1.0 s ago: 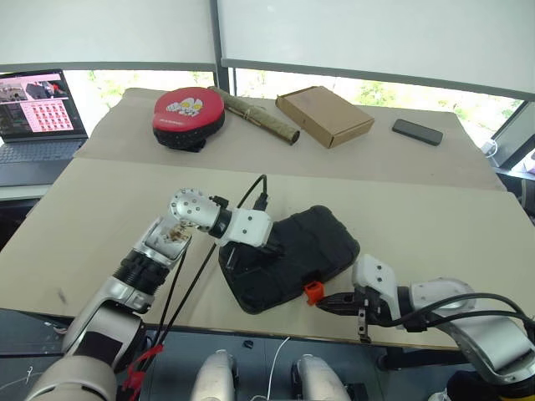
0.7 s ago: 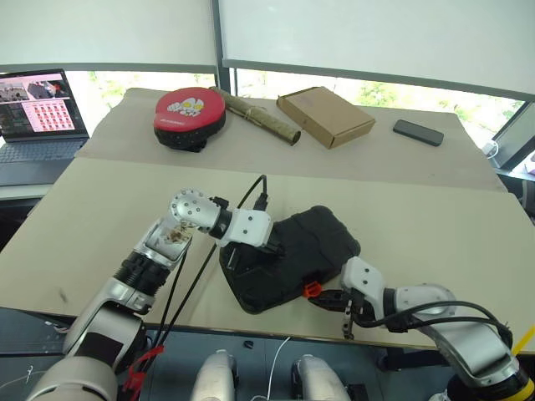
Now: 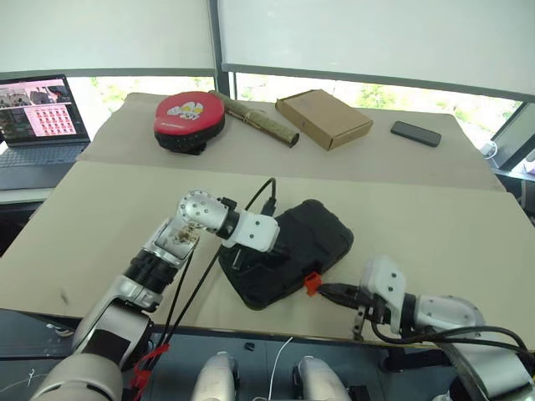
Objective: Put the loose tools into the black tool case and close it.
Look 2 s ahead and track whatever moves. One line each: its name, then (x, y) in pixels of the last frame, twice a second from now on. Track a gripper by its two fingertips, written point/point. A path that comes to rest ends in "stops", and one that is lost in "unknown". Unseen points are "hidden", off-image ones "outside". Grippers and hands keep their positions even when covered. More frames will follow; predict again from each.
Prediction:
black tool case with orange latch: (286, 254) (286, 254) (282, 254) (276, 254) (272, 255)
left gripper: (289, 252)/(280, 262) (290, 252)/(280, 262) (289, 251)/(278, 262) (259, 244)/(252, 260) (222, 234)/(220, 257)
right gripper: (318, 287)/(317, 290) (309, 289)/(308, 292) (308, 285)/(305, 287) (337, 270)/(333, 279) (374, 255)/(367, 272)

